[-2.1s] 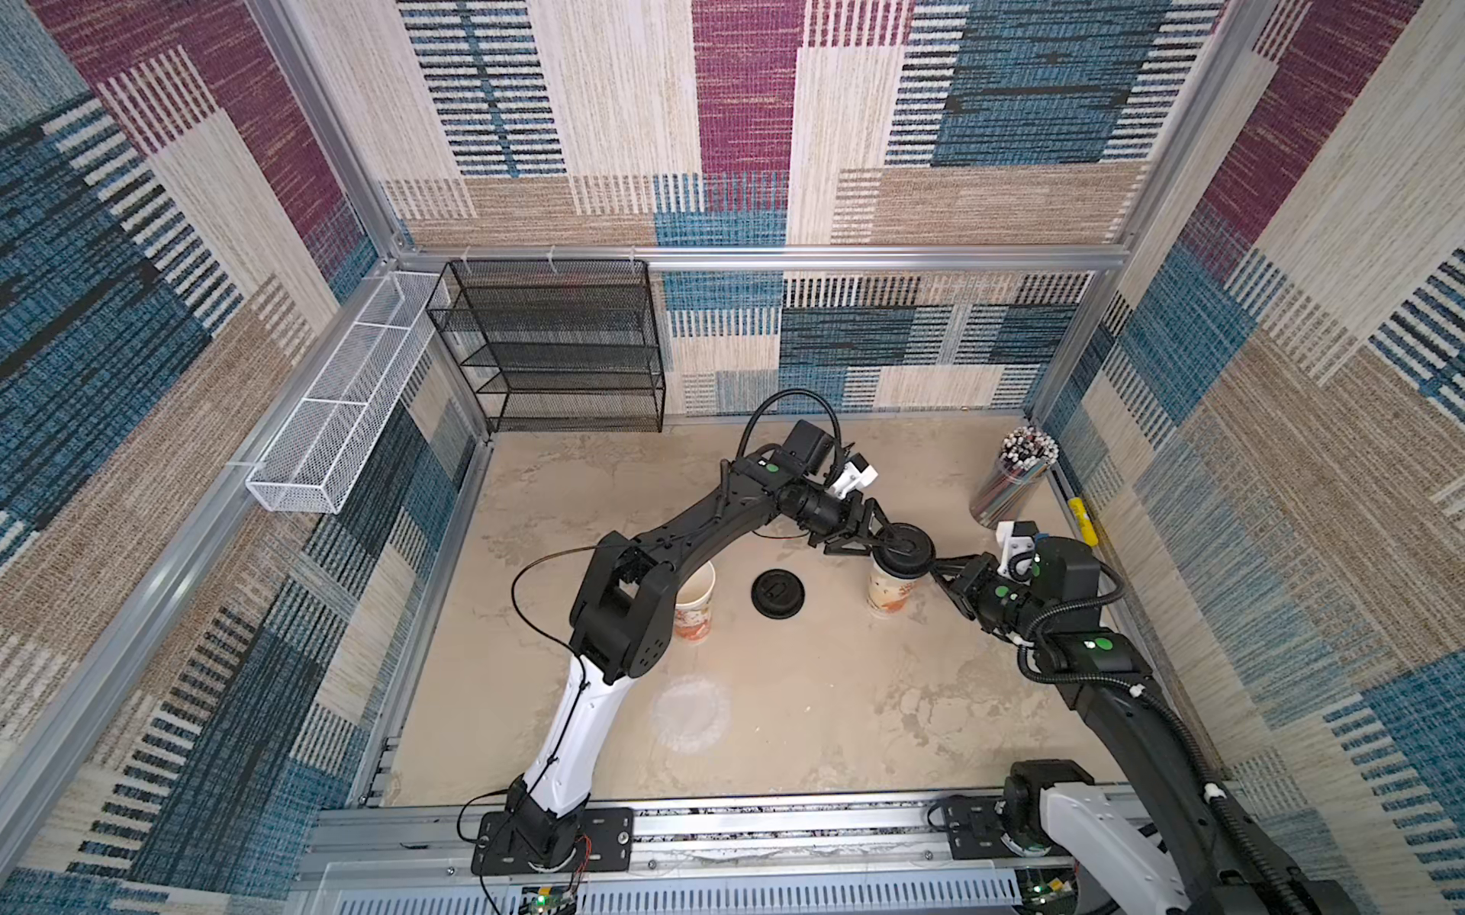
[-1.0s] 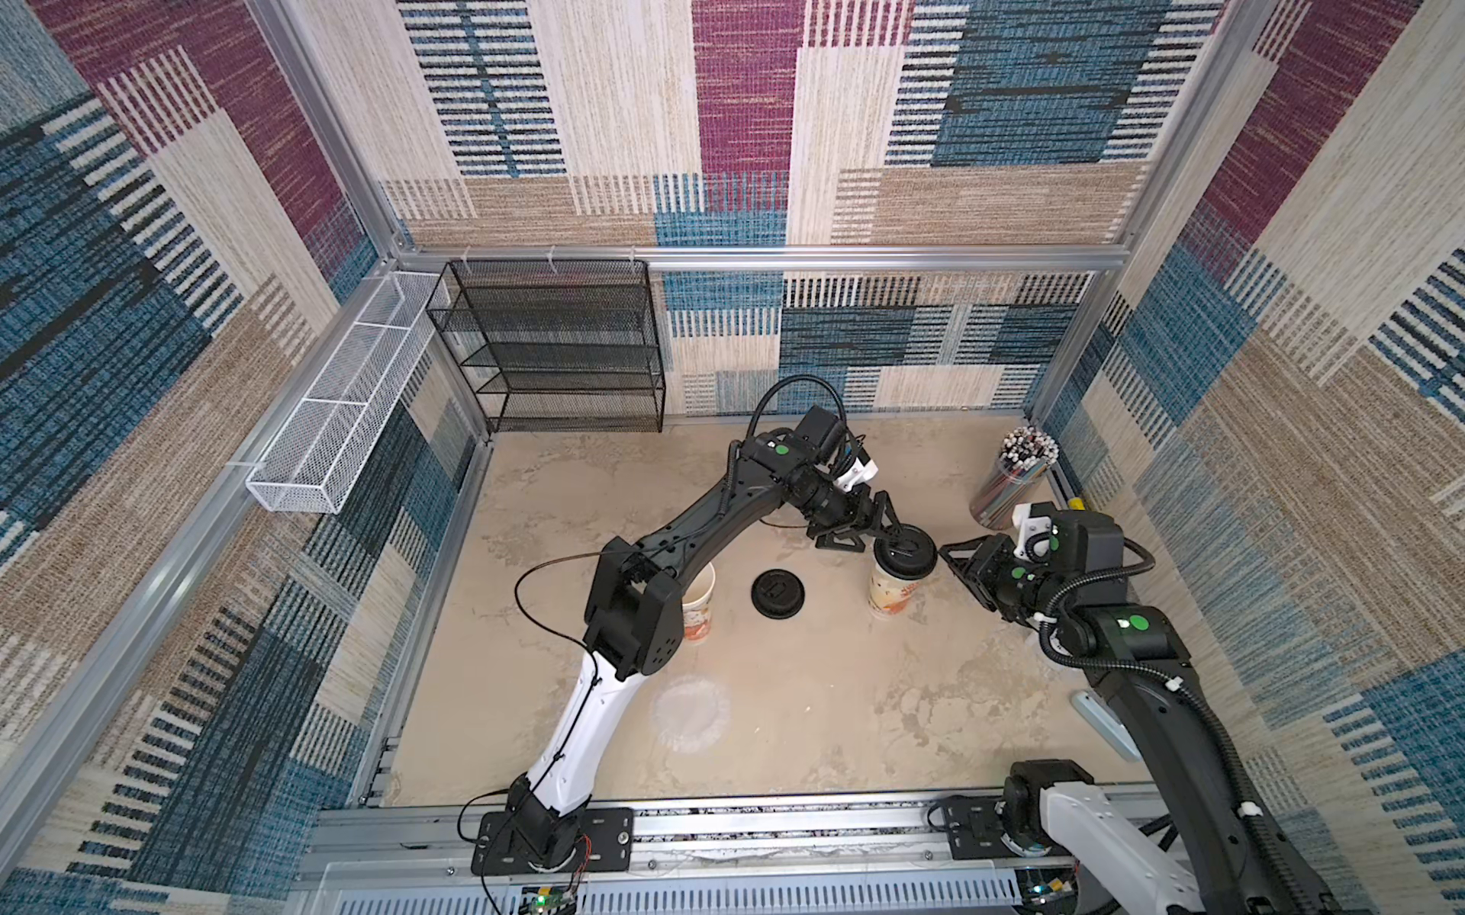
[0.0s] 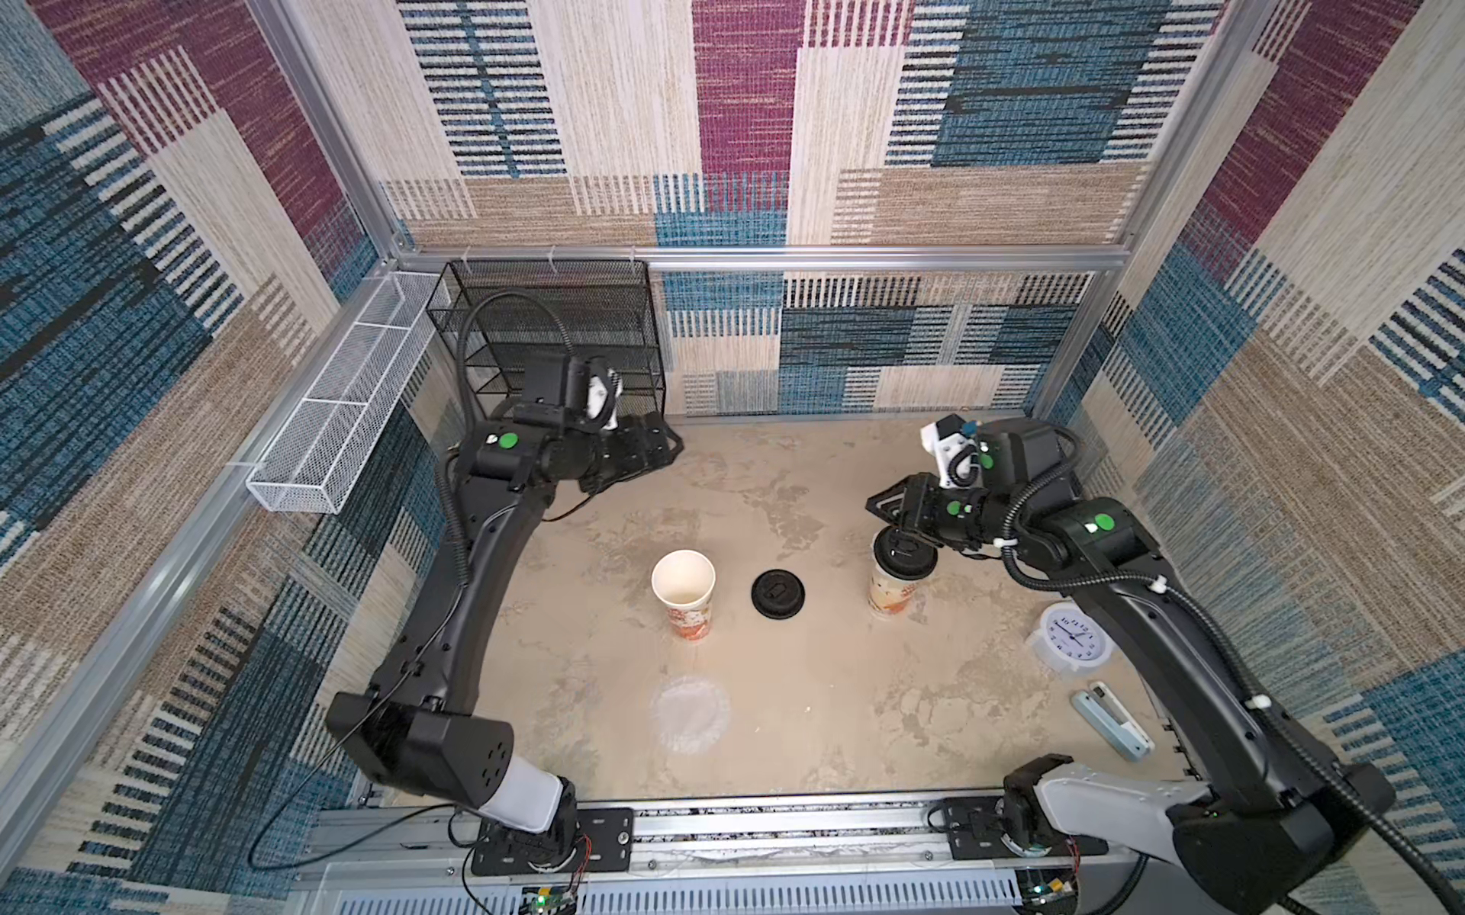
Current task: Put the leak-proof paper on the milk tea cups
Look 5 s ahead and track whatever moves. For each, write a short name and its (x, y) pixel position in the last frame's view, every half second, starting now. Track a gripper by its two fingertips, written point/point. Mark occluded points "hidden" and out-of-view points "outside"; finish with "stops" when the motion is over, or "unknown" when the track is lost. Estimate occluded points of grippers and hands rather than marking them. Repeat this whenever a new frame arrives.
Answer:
translucent round leak-proof paper: (691, 714) (691, 714) (692, 714) (695, 716) (711, 721) (719, 721) (721, 723) (720, 722) (728, 718) stops
robot's left gripper: (633, 466)/(682, 446) (560, 643)/(600, 611) (627, 697)/(666, 671) (642, 699)/(682, 679) (668, 717)/(703, 700) (676, 722)/(705, 707) stops
robot's right gripper: (867, 503)/(881, 510) (756, 618)/(771, 618) (771, 668)/(786, 668) (776, 683)/(791, 682) (756, 695)/(775, 696) (738, 701)/(762, 701) (724, 714)/(746, 714) (721, 713)/(739, 711) (730, 706)/(746, 707) (734, 700)/(745, 700) (742, 696)/(742, 696)

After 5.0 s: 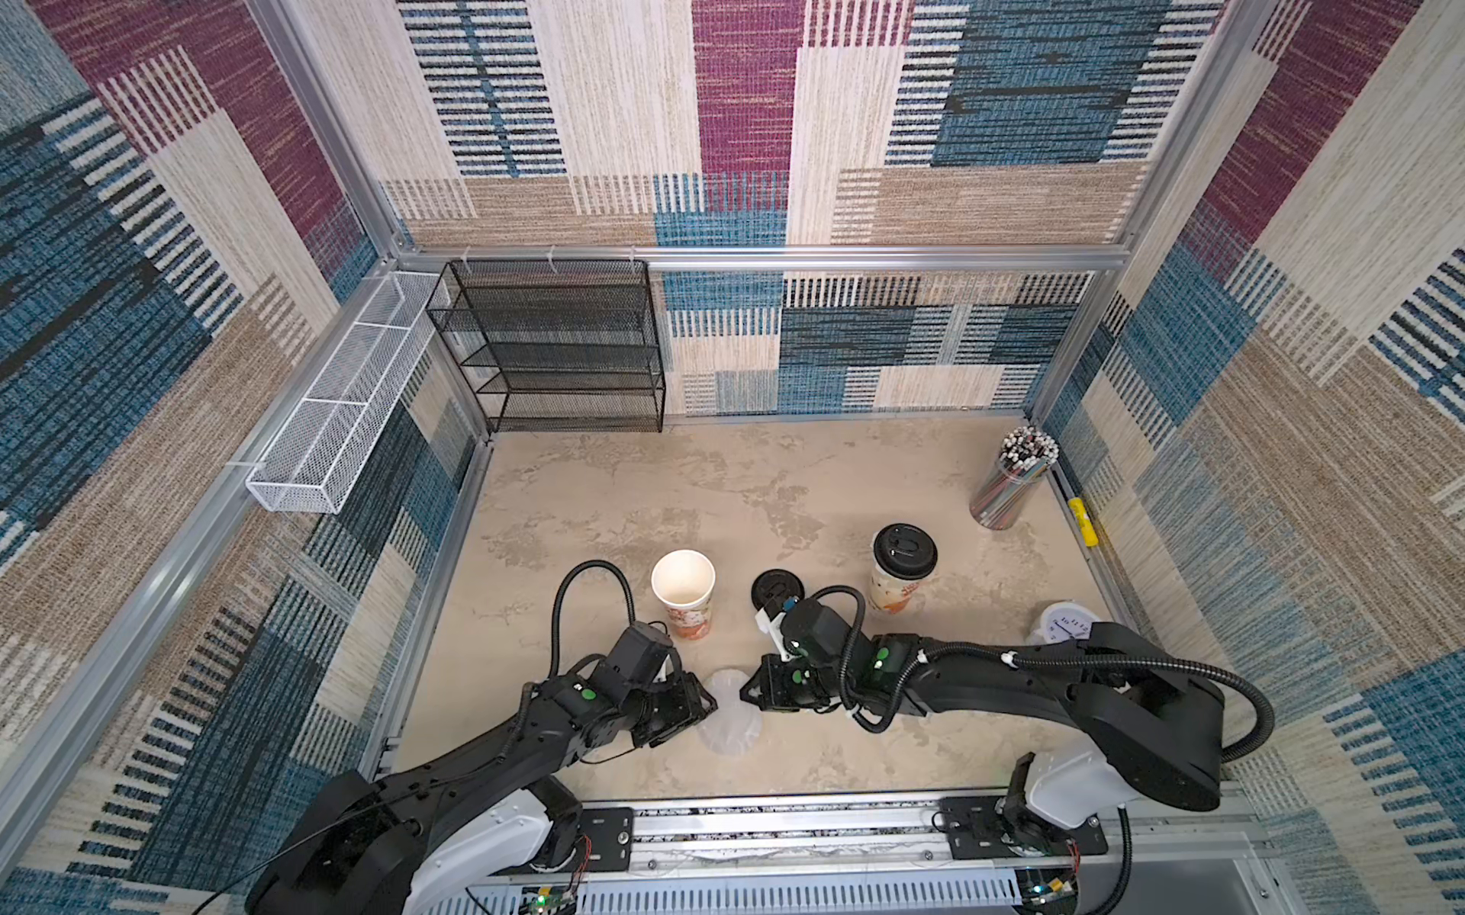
translucent round leak-proof paper: (728, 711) (735, 682) (705, 602) (689, 583) stops
robot's left gripper: (685, 726)/(712, 711) (603, 700)/(636, 670) (588, 621)/(622, 584) (612, 624)/(641, 583) (636, 606)/(657, 573) (639, 606)/(659, 575) (638, 600)/(660, 566) stops
robot's right gripper: (742, 696)/(742, 696) (748, 666)/(749, 666) (722, 578)/(723, 578) (698, 554)/(699, 554) (703, 559)/(710, 559) (704, 559)/(721, 559) (710, 546)/(733, 545) (739, 543)/(772, 540) (748, 566)/(791, 560) (758, 591)/(800, 584) (757, 595)/(798, 588)

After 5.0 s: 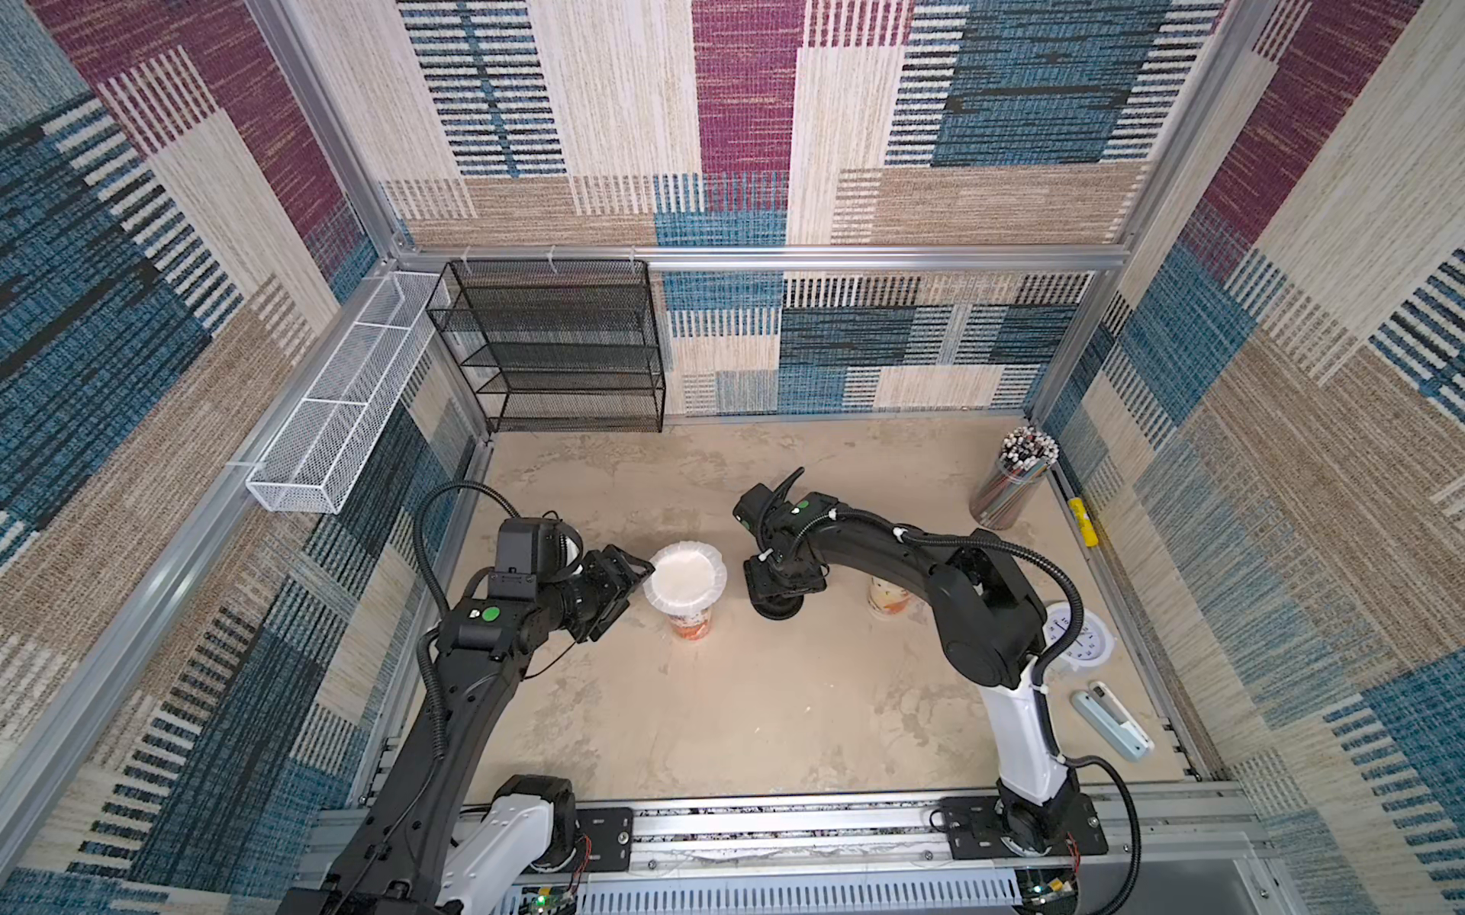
black cup lid: (778, 595) (778, 595) (778, 554) (749, 533) (704, 560) (689, 573) (687, 578) stops
robot's right gripper: (757, 596)/(798, 588) (758, 597)/(796, 589) (767, 549)/(809, 543) (730, 526)/(775, 518) (678, 570)/(721, 555) (668, 573)/(711, 557) (668, 582)/(710, 564) (666, 584)/(708, 567) (662, 570)/(705, 554) (658, 578)/(701, 561) (651, 580)/(701, 560)

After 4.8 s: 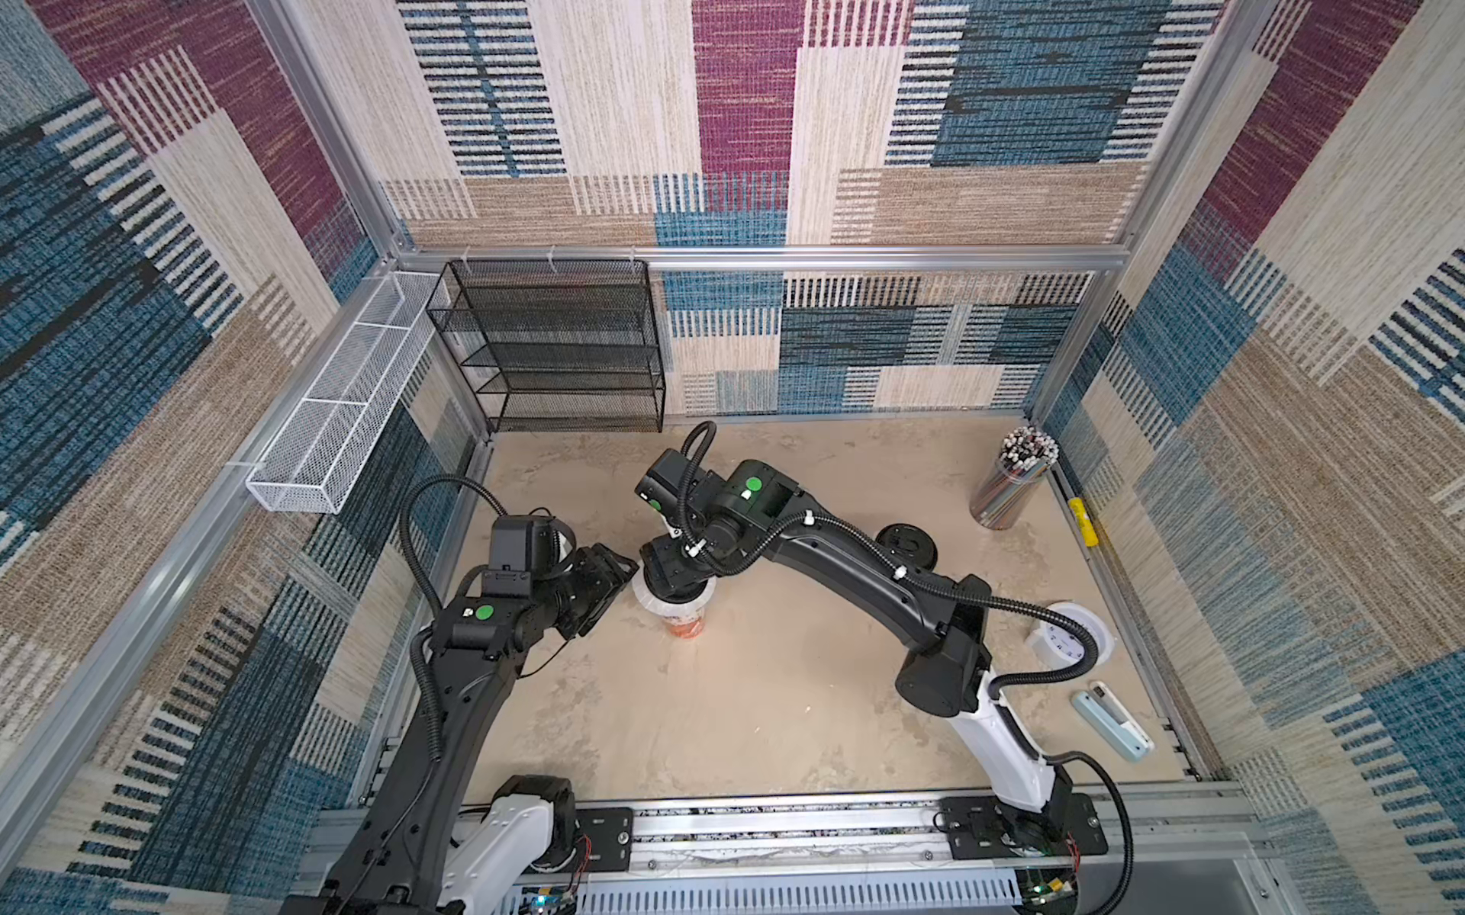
robot's left gripper: (611, 595)/(635, 565) (611, 595)/(635, 565) (611, 581)/(638, 549) (627, 564)/(653, 537) (628, 562)/(653, 536) (628, 567)/(653, 540) (626, 579)/(647, 557) (645, 597)/(664, 576) (651, 587)/(667, 568) stops
robot's right gripper: (654, 579)/(700, 561) (647, 577)/(698, 557) (694, 564)/(737, 550) (708, 592)/(746, 581) (703, 591)/(740, 582) (699, 583)/(736, 575) (702, 546)/(739, 541) (688, 553)/(723, 547) (687, 555)/(721, 549) (687, 564)/(721, 558) (681, 565)/(715, 560)

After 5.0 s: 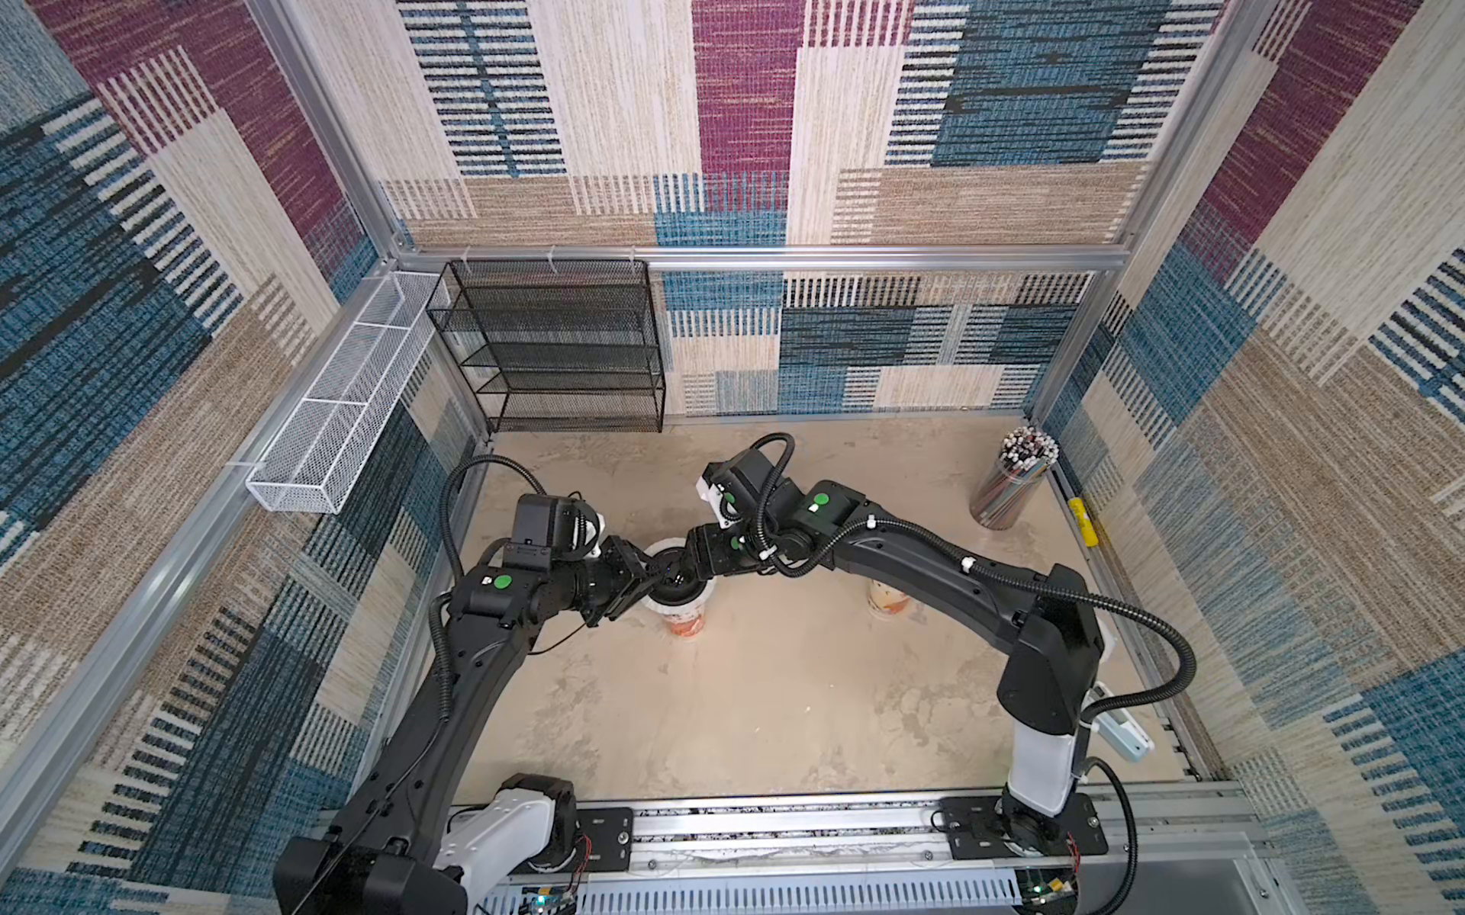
robot's left gripper: (650, 585)/(665, 567) (636, 579)/(654, 560) (621, 578)/(641, 556) (616, 574)/(636, 550) (620, 574)/(638, 550) (620, 574)/(638, 551) (620, 574)/(638, 552) (621, 575)/(638, 553) (629, 583)/(646, 559) (648, 592)/(665, 566) (659, 590)/(675, 571)
robot's right gripper: (681, 565)/(715, 560) (678, 563)/(712, 558) (690, 548)/(732, 530) (685, 586)/(704, 529) (673, 591)/(692, 532) stops

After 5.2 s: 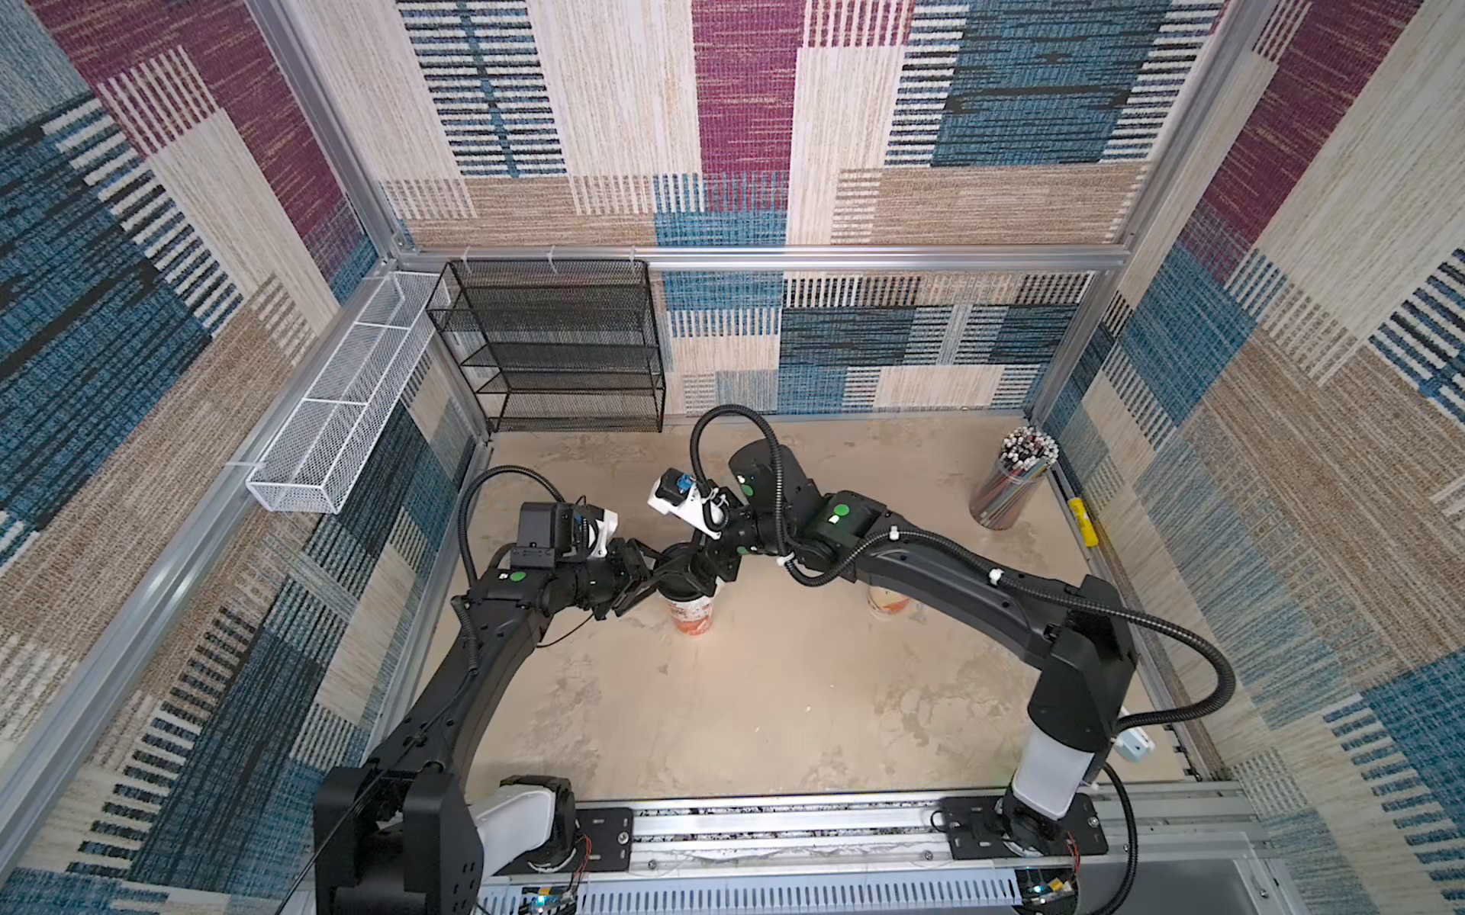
robot's right gripper: (658, 570)/(678, 514) (699, 561)/(723, 550) (706, 583)/(729, 576) (704, 590)/(726, 584) (702, 585)/(726, 580) (712, 542)/(725, 544) (709, 544)/(722, 547) (704, 548)/(715, 551) (701, 552)/(710, 555) (697, 543)/(708, 545) (717, 560)/(729, 561)

